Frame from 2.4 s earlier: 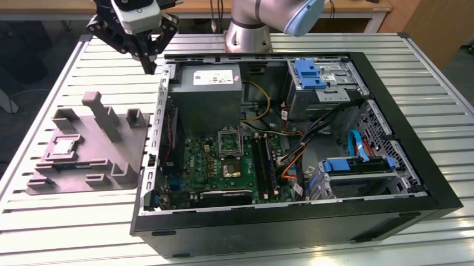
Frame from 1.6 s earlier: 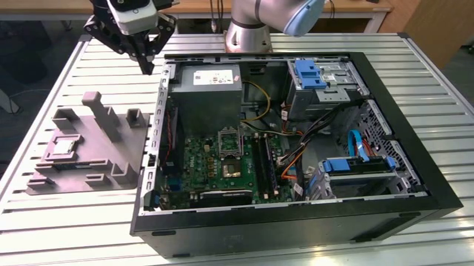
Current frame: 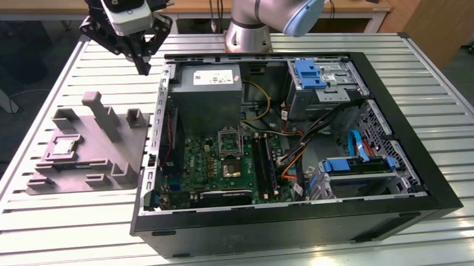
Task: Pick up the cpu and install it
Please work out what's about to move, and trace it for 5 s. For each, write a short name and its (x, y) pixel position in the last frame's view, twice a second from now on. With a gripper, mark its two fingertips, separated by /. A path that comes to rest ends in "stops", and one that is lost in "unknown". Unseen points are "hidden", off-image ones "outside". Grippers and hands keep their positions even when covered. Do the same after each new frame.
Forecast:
gripper: (147, 75)/(147, 75) (146, 76)/(146, 76) (145, 76)/(145, 76) (144, 76)/(144, 76) (143, 76)/(143, 76) (142, 76)/(142, 76) (141, 76)/(141, 76) (141, 76)/(141, 76) (140, 76)/(140, 76) (137, 77)/(137, 77) (134, 77)/(134, 77)

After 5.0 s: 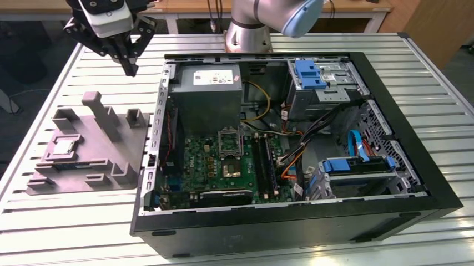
gripper: (134, 77)/(134, 77) (132, 77)/(131, 77) (129, 77)/(128, 77) (126, 77)/(126, 77) (124, 78)/(124, 78) (123, 78)/(122, 78) (121, 78)/(120, 78) (118, 78)/(118, 78) (115, 79)/(115, 79) (107, 79)/(107, 79) (102, 79)/(101, 79)

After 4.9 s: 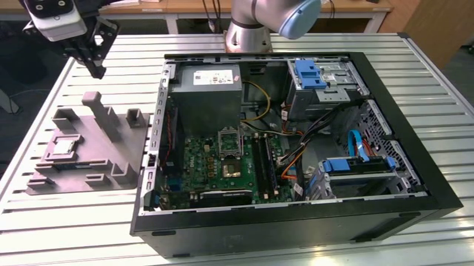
gripper: (103, 79)/(103, 79) (97, 80)/(97, 80) (88, 80)/(88, 80) (77, 81)/(77, 81) (70, 81)/(70, 81) (70, 81)/(69, 81) (64, 81)/(64, 81) (58, 82)/(57, 82) (52, 82)/(51, 82) (44, 83)/(44, 83) (37, 83)/(36, 83)

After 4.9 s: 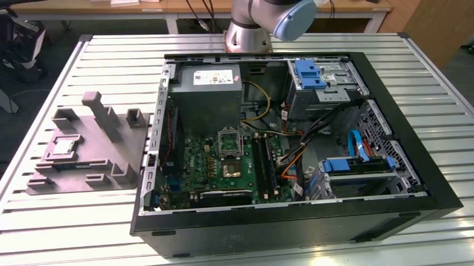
gripper: (38, 83)/(38, 83) (31, 83)/(31, 83) (22, 84)/(22, 84) (11, 85)/(10, 85) (7, 85)/(7, 85) (7, 85)/(6, 85) (6, 85)/(6, 85) (10, 85)/(1, 85) (16, 84)/outside (21, 84)/outside (24, 88)/outside

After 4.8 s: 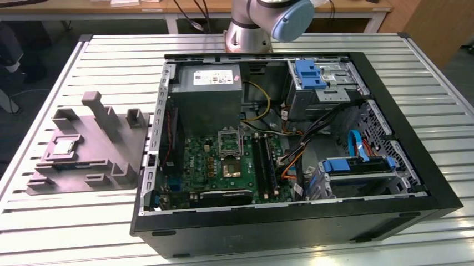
gripper: (23, 86)/outside (27, 90)/outside (30, 94)/outside (33, 98)/outside (34, 105)/(1, 108) (40, 109)/(8, 111) (48, 112)/(17, 114) (53, 115)/(22, 118) (56, 118)/(25, 121) (58, 121)/(28, 124) (61, 125)/(31, 127)

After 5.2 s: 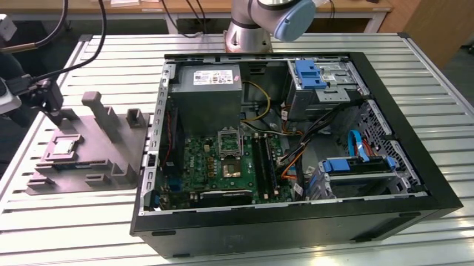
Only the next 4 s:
gripper: (62, 126)/(32, 129) (64, 130)/(34, 133) (66, 133)/(37, 136) (68, 136)/(40, 138) (71, 138)/(43, 141) (71, 141)/(44, 143) (73, 143)/(46, 145) (75, 146)/(49, 148) (78, 148)/(52, 150)

